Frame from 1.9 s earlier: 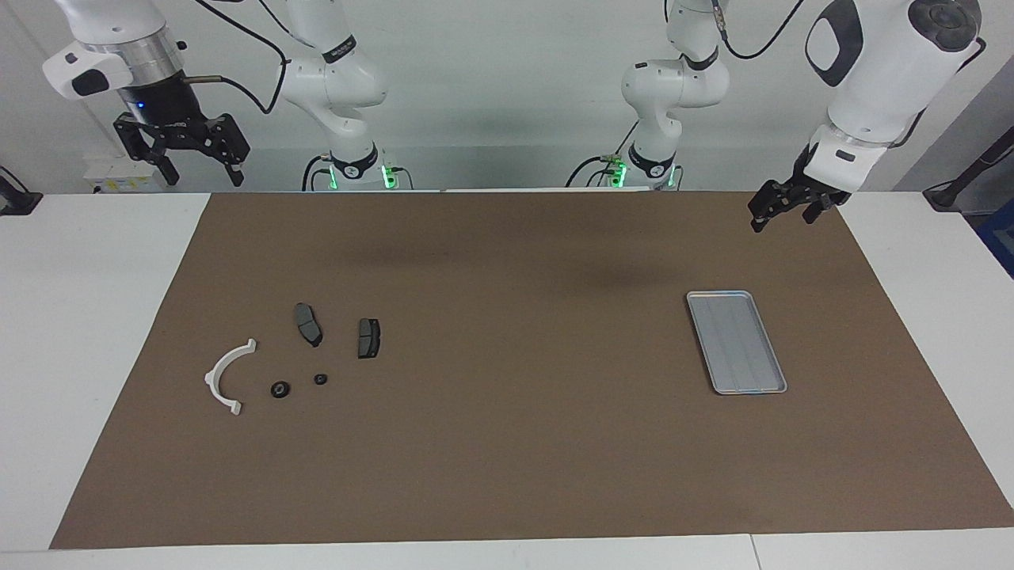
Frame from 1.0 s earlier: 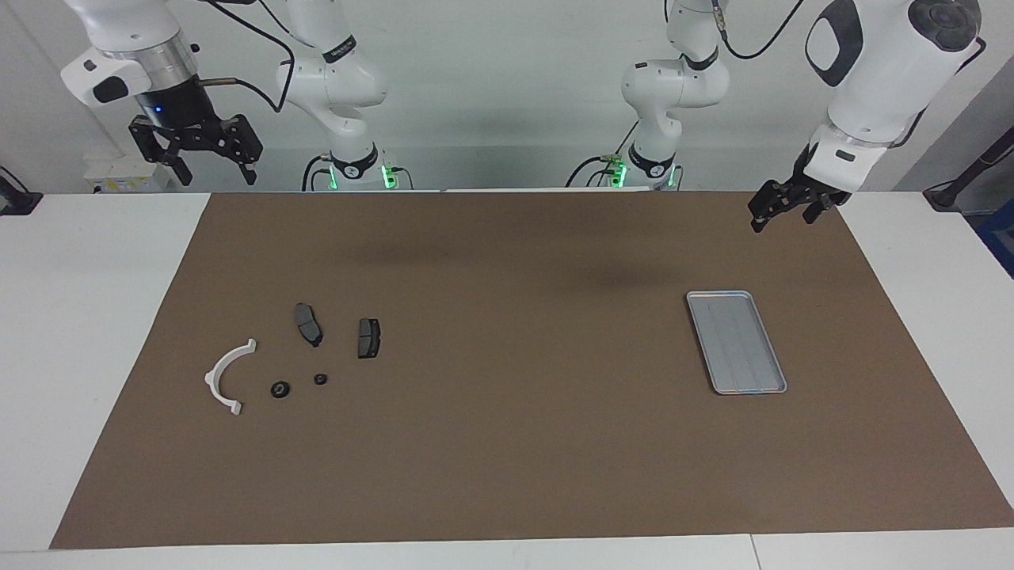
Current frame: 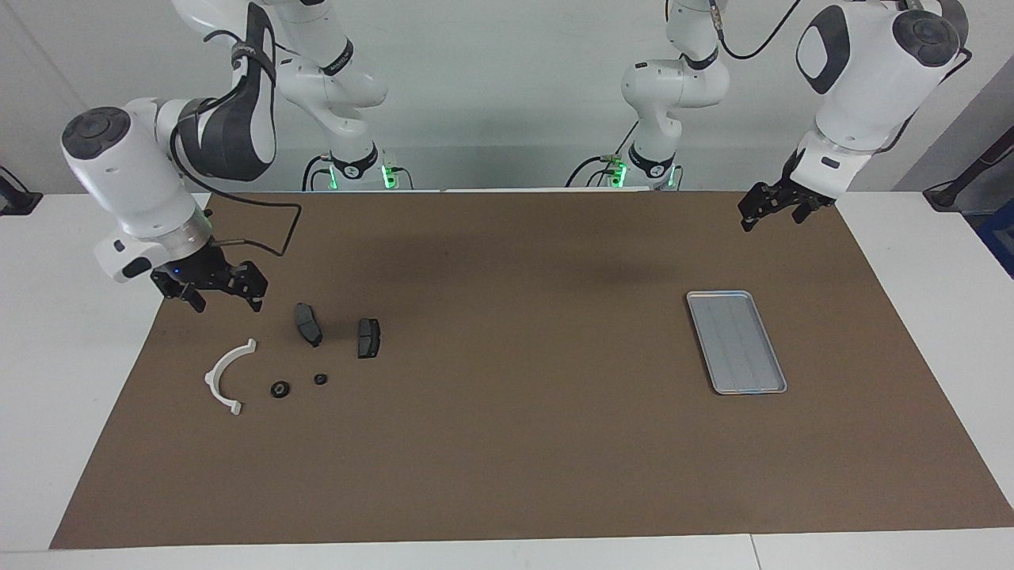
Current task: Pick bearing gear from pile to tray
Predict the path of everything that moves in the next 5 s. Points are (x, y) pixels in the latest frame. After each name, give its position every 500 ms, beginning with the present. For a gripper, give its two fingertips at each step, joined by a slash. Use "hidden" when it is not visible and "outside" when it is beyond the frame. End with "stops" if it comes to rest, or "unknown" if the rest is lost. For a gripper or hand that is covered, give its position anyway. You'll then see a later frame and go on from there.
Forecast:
larger black bearing gear: (280, 389) (280, 389) (280, 389) (280, 389) (280, 389) (280, 389) (280, 389) (279, 390) (330, 376) (410, 352) (491, 328)
robot's left gripper: (749, 227)/(796, 219) (744, 230)/(791, 223) (731, 233)/(778, 227) (721, 237)/(767, 231) (705, 245)/(749, 235) (695, 247)/(739, 235) (692, 248)/(735, 237) (692, 250)/(734, 238) stops
robot's right gripper: (203, 309)/(256, 309) (219, 364)/(265, 364) (234, 387)/(278, 386) (249, 391)/(294, 389) (254, 393)/(297, 390) (259, 391)/(301, 388) (271, 391)/(296, 389) (271, 392)/(289, 391) (370, 333)/(389, 333) (495, 305)/(513, 306) (508, 323)/(524, 324)

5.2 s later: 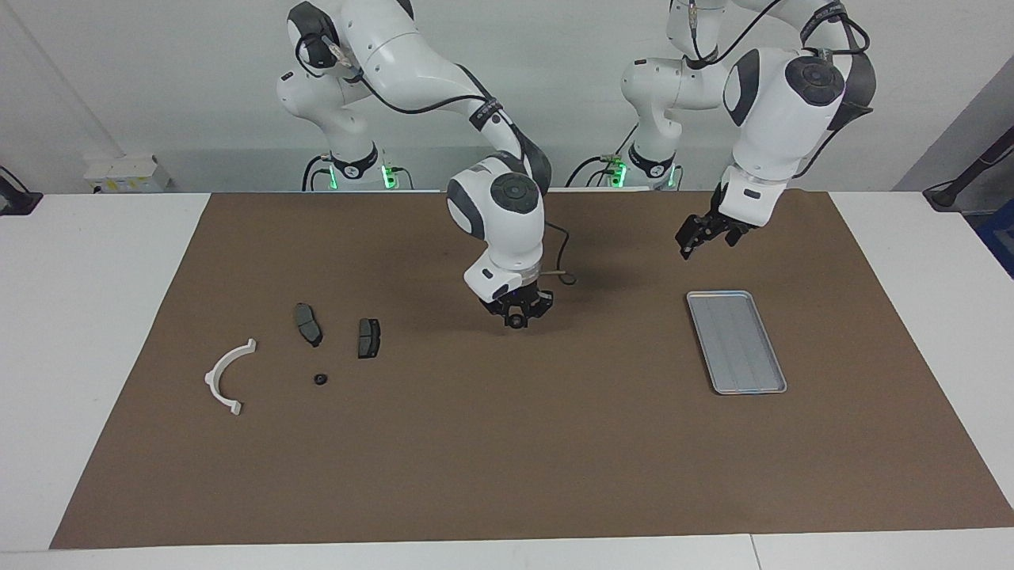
smaller black bearing gear: (320, 378) (320, 378) (320, 378) (320, 378) (320, 378) (320, 378) (320, 378) (320, 378) (319, 379) (309, 384) (298, 371)
robot's left gripper: (686, 257)/(727, 244) (679, 260)/(719, 248) (670, 264)/(710, 250) (636, 268)/(676, 255) (565, 295)/(606, 282) (516, 346)/(556, 330) (500, 342)/(538, 325) (499, 345)/(535, 327) (495, 340)/(530, 323) (496, 341)/(531, 324) (500, 337)/(521, 326)
robot's right gripper: (509, 326)/(524, 327) (506, 331)/(521, 332) (490, 327)/(526, 331) (368, 353)/(419, 353) (280, 377)/(331, 371) (283, 383)/(332, 376) (300, 379)/(342, 373) (305, 377)/(344, 371) (314, 380)/(329, 377) (304, 386)/(316, 384) (289, 368)/(303, 366)

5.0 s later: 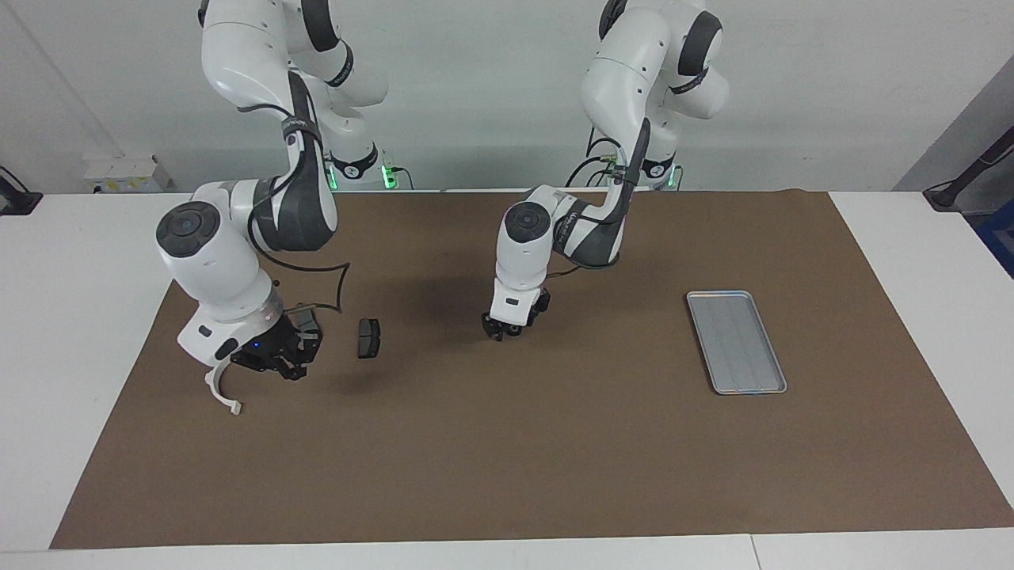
larger black bearing gear: (513, 328) (519, 327) (557, 320) (630, 312) (690, 308) (716, 310) stops
smaller black bearing gear: (293, 374) (347, 350) (375, 340) (425, 325) (485, 309) (512, 311) (512, 317) stops
robot's left gripper: (499, 337)/(523, 326) (509, 333)/(522, 327) (556, 326)/(569, 319) (650, 311)/(664, 307) (700, 317)/(715, 315) (715, 315)/(729, 313) (708, 314)/(722, 313) (705, 314)/(719, 313) (702, 314)/(726, 312) (691, 320)/(716, 316) (614, 320)/(641, 312)
robot's right gripper: (288, 370)/(302, 368) (349, 348)/(363, 348) (363, 344)/(376, 344) (440, 315)/(452, 317) (496, 304)/(508, 306) (506, 315)/(517, 316) (508, 318)/(518, 319) (507, 320)/(517, 322) (497, 318)/(526, 322) (467, 322)/(508, 327) (372, 347)/(421, 340)

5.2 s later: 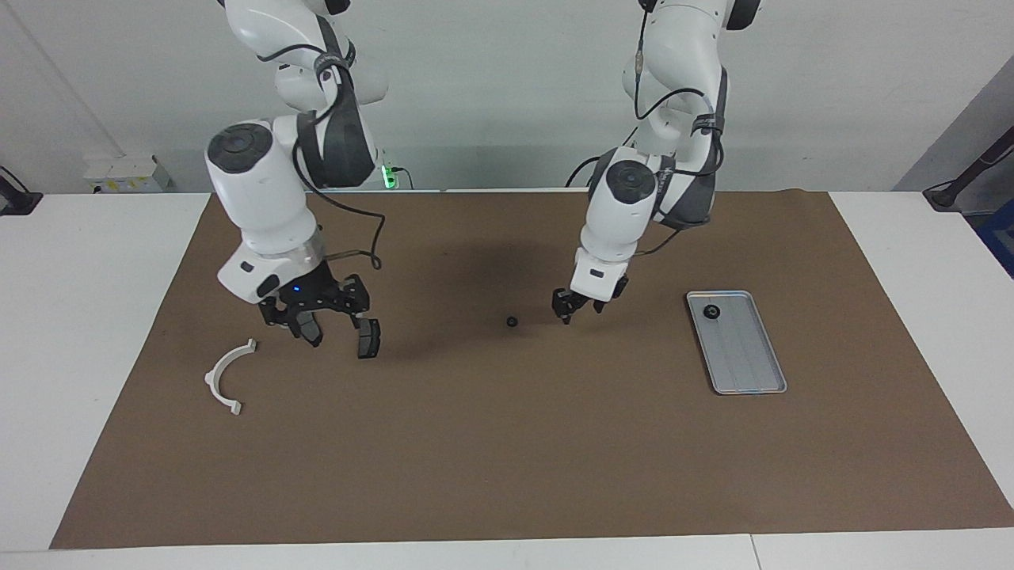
smaller black bearing gear: (512, 321) (512, 321) (512, 321) (512, 321) (512, 321) (511, 321) (524, 322) (580, 319) (648, 311) (731, 307) (743, 313)
robot's left gripper: (567, 322)/(595, 311) (497, 324)/(528, 312) (497, 326)/(527, 313) (500, 328)/(527, 316) (501, 329)/(526, 317) (509, 326)/(517, 322) (514, 326)/(523, 321) (577, 325)/(586, 320) (673, 315)/(683, 312) (730, 313)/(740, 312) (744, 317)/(753, 316)
robot's right gripper: (303, 334)/(358, 326) (248, 266)/(306, 262) (192, 230)/(251, 232) (195, 220)/(253, 221) stops

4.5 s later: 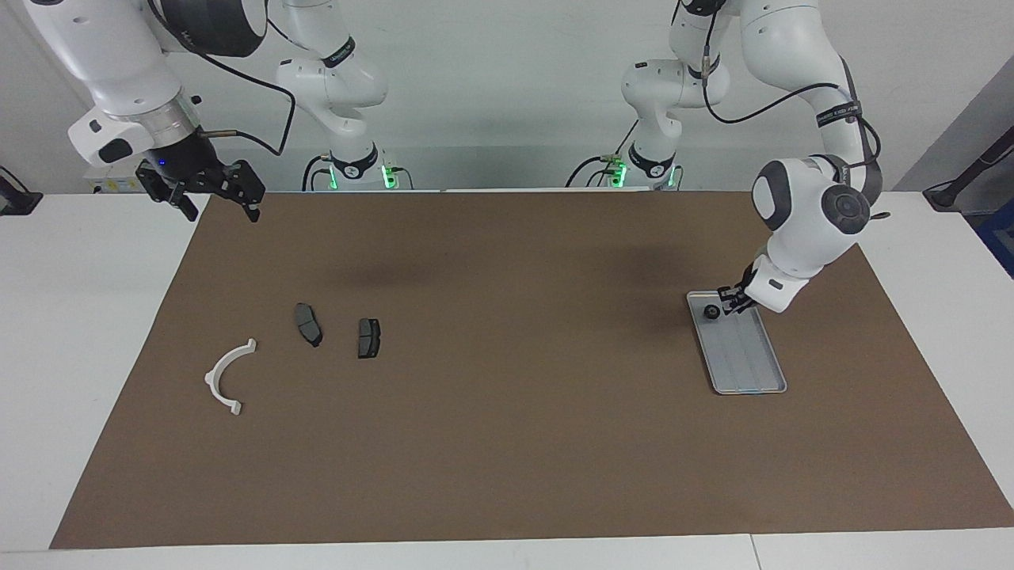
robot's left gripper: (729, 313)/(739, 312) (743, 318)/(753, 316) (742, 311)/(751, 310) (736, 312)/(745, 310) (733, 311)/(743, 310) (726, 312)/(761, 308) (752, 301)/(792, 296) (778, 250)/(823, 245) (781, 224)/(827, 221) (767, 226)/(814, 224) (776, 228)/(824, 225)

